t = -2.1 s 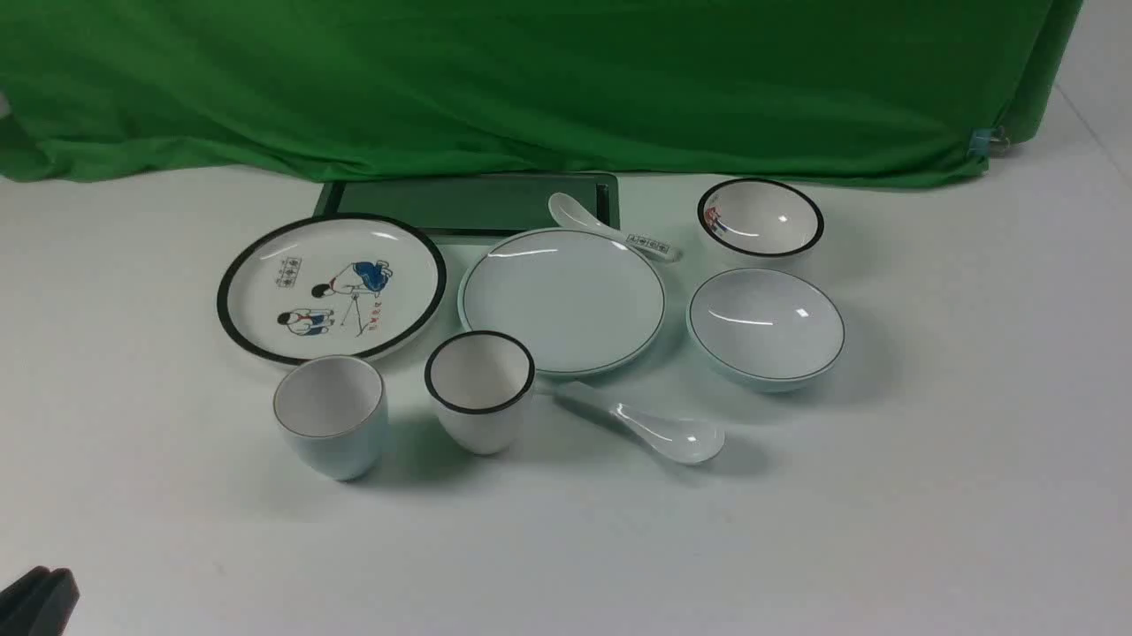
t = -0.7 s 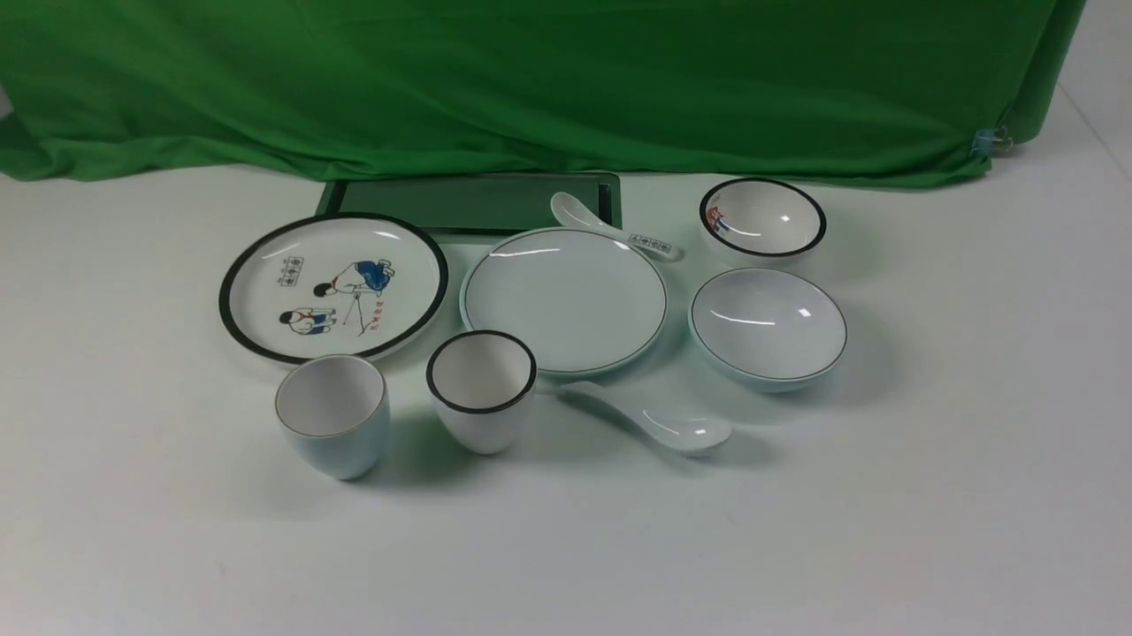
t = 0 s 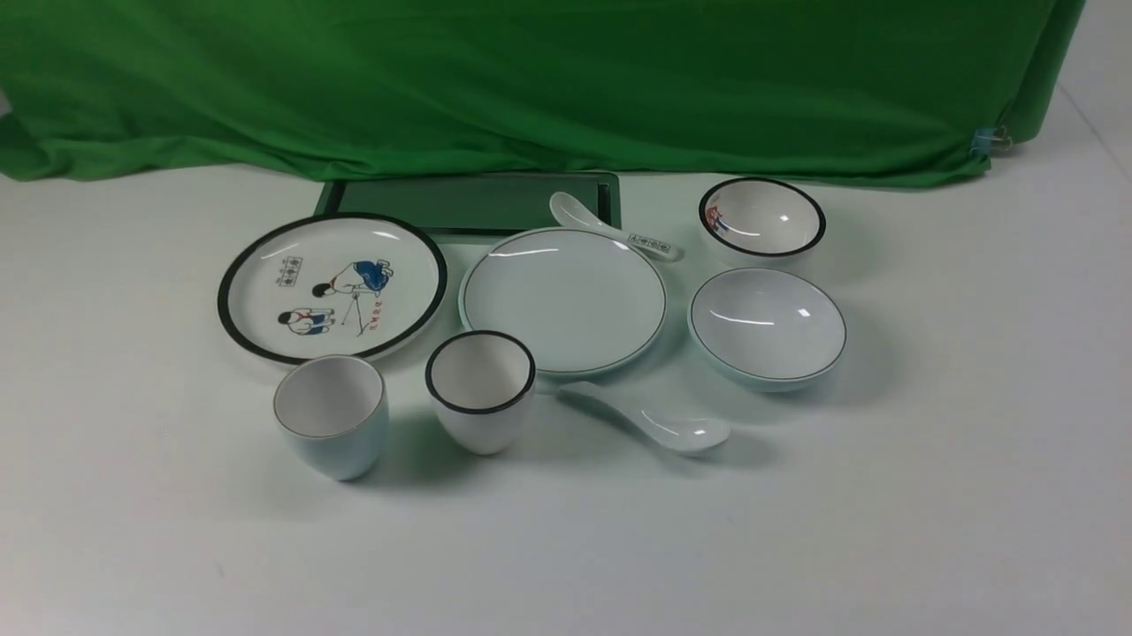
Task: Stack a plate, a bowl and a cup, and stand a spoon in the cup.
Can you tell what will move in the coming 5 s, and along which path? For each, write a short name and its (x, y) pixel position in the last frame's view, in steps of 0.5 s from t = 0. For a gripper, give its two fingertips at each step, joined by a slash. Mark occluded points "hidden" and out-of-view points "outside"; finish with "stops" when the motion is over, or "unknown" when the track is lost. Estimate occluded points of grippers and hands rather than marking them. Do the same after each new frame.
pale blue bowl: (768, 330) (768, 330) (749, 304) (698, 250) (573, 264) (571, 286) stops
pale blue cup: (331, 417) (331, 417) (331, 417) (331, 417) (331, 417) (329, 410) (424, 323) (544, 244) (557, 265) (558, 260) (570, 261)
robot's left gripper: outside (224, 378)/(228, 378) (229, 396)/(258, 397) (220, 359)/(282, 359) (240, 390)/(299, 387) (261, 394)/(308, 391) (345, 253)/(349, 253) (541, 252)/(545, 253) (526, 259)/(530, 260) (500, 217)/(547, 232) outside
robot's right gripper: outside (894, 320)/(928, 307) (815, 337)/(839, 330) (755, 218)/(762, 215) (622, 243)/(632, 240) (612, 255)/(651, 242) (635, 142)/(678, 120) (680, 132)/(723, 108) (681, 130)/(724, 106) (680, 114)/(723, 88) (693, 327)/(735, 281)

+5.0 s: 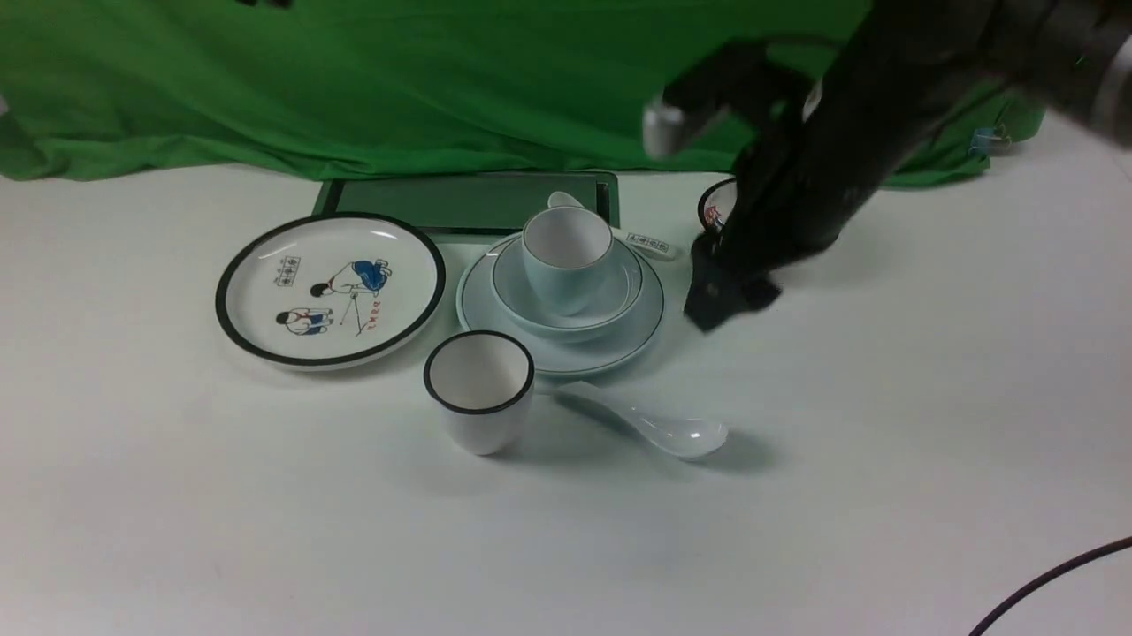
plain white ceramic spoon: (649, 422) (649, 422) (628, 365) (594, 269) (559, 173) (555, 190) (550, 207) (547, 221) stops
robot's left gripper: outside (111, 303)/(111, 303) (101, 367)/(101, 367) (108, 341)/(108, 341) (117, 350)/(117, 350) (121, 350)/(122, 350) (40, 331)/(41, 332) outside outside stops
robot's right gripper: (698, 311)/(741, 265) (610, 420)/(645, 371) (638, 437)/(650, 419) (584, 246)/(601, 227) (538, 155)/(560, 145) (510, 205)/(535, 191) (533, 110)/(547, 88) outside outside (1039, 602)/(1040, 601) outside

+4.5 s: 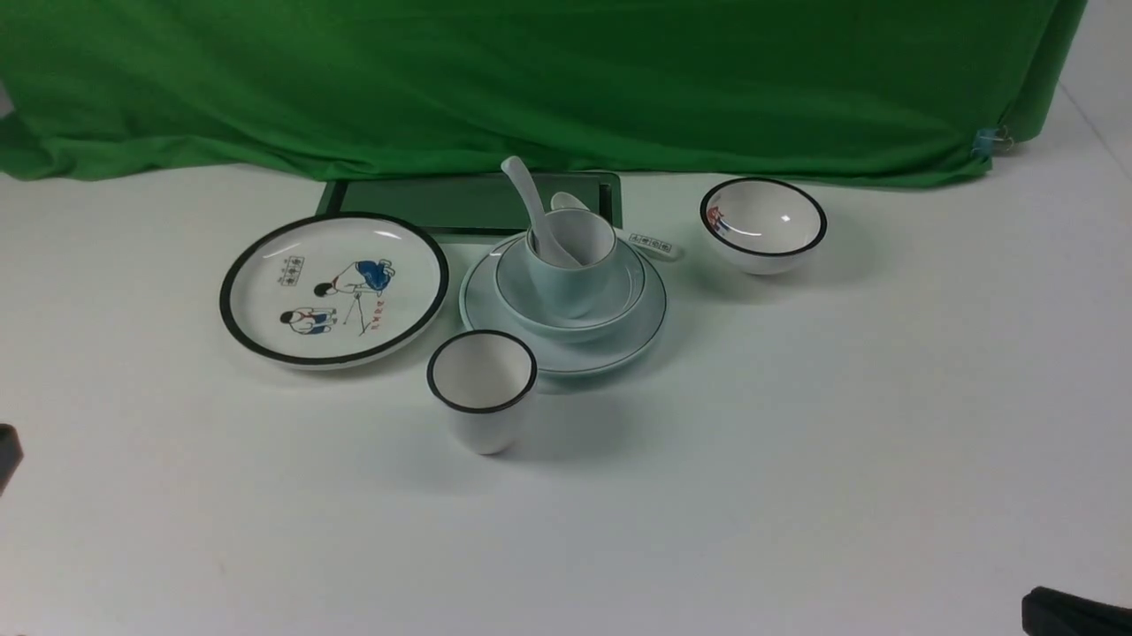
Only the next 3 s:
robot's left gripper: outside outside outside outside (39, 544)/(40, 544) (43, 584)/(44, 584) (43, 584)/(44, 584)
robot's right gripper: (1039, 602)/(1040, 601) outside outside outside outside stops

